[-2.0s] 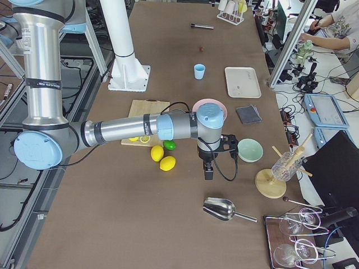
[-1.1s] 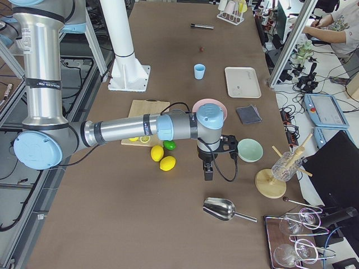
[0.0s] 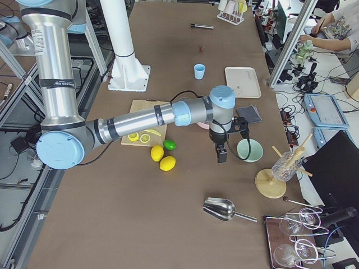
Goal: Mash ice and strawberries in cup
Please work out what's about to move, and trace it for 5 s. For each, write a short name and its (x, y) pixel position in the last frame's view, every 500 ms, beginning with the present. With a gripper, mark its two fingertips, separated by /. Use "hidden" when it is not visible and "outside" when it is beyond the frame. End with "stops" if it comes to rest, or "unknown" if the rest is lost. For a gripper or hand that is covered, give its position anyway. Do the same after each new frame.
clear ice cube: hidden (206, 116) (206, 116) (206, 116) (206, 116) (206, 116) (206, 116) (206, 116) (205, 116) (206, 104) (208, 89)
robot's left gripper: outside/(213, 5) (215, 3)/(214, 9) (217, 5)/(215, 10) (218, 5)/(216, 10) (220, 4)/(218, 10) stops
robot's right gripper: (215, 146)/(219, 163) (222, 116)/(225, 132) (214, 93)/(215, 106) (209, 100)/(209, 111) (208, 104)/(210, 115) (208, 107)/(209, 118) (207, 107)/(208, 118) (205, 110)/(206, 118) (205, 112)/(205, 116) (205, 111)/(205, 115) (207, 102)/(207, 106)

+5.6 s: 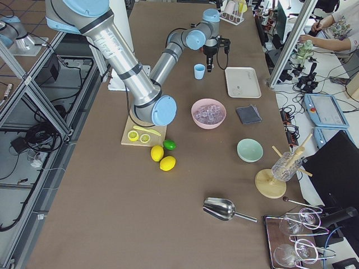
clear ice cube: (209, 71) (207, 68) (204, 65) (201, 63) (199, 64) hidden hidden hidden hidden hidden hidden
robot's right gripper: (209, 70)/(209, 74) (208, 56)/(207, 59) (205, 58)/(204, 61) (201, 61)/(201, 63) (200, 62)/(200, 65) (202, 56)/(202, 64) (210, 66)/(212, 76) (216, 93)/(222, 103) (215, 104)/(221, 114) (209, 108)/(215, 118) (206, 109)/(212, 119)

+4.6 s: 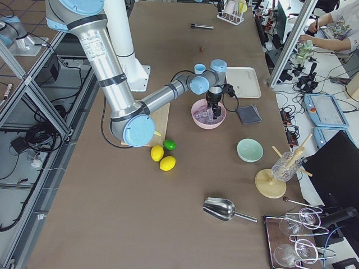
clear ice cube: (213, 118) (213, 118) (213, 118) (214, 116) (214, 114) (215, 111) (212, 93) (209, 75) (206, 59) (204, 62) (202, 65)
robot's right gripper: (208, 109)/(214, 119) (206, 108)/(212, 118) (206, 109)/(211, 119) (206, 111)/(210, 118) (207, 110)/(211, 117) (212, 94)/(216, 102) (214, 68)/(216, 75) (211, 50)/(210, 57) (206, 54)/(205, 60) (202, 59)/(202, 64) (201, 61)/(201, 66)

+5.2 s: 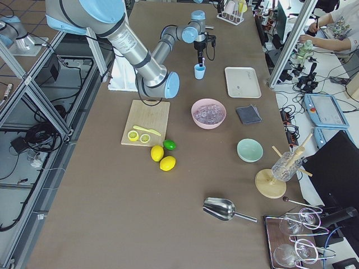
robot's right gripper: (201, 61)/(201, 67) (201, 62)/(201, 68) (201, 61)/(201, 67) (201, 62)/(201, 67) (201, 62)/(201, 68) (201, 63)/(201, 68) (200, 63)/(200, 68) (200, 63)/(201, 69) (200, 63)/(200, 69) (200, 63)/(200, 69) (208, 55)/(207, 64)

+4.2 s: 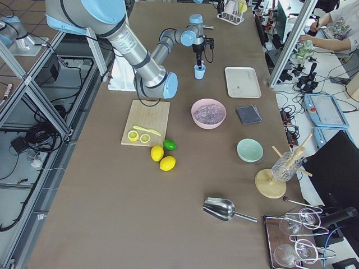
robot's left gripper: (222, 12)/(220, 17) (223, 12)/(220, 17) (220, 21)/(218, 27) (210, 35)/(207, 41) (206, 39)/(203, 45) (204, 41)/(202, 47) (201, 45)/(198, 51) (202, 46)/(199, 52) (202, 47)/(200, 52) (203, 47)/(202, 50) (206, 50)/(206, 52)
robot's right gripper: (200, 64)/(200, 69) (201, 61)/(201, 69) (217, 54)/(217, 64) (238, 90)/(242, 102) (229, 123)/(237, 138) (208, 136)/(216, 152) (204, 141)/(212, 157) stops

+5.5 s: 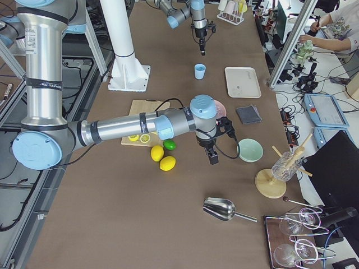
red strawberry: (203, 54) (202, 61) (200, 68) hidden hidden hidden hidden hidden hidden hidden hidden
robot's left gripper: (203, 56)/(202, 58) (202, 62)/(201, 64) (200, 63)/(199, 65) (205, 50)/(204, 55) (218, 20)/(218, 25) (218, 10)/(218, 16) (212, 19)/(212, 25) (209, 25)/(208, 30) (207, 26)/(206, 30) (207, 27)/(206, 28) (213, 24)/(213, 25)
robot's right gripper: (205, 146)/(213, 163) (207, 146)/(215, 162) (208, 144)/(216, 160) (207, 145)/(215, 162) (208, 144)/(216, 161) (208, 142)/(217, 158) (209, 139)/(218, 155) (209, 136)/(219, 152) stops

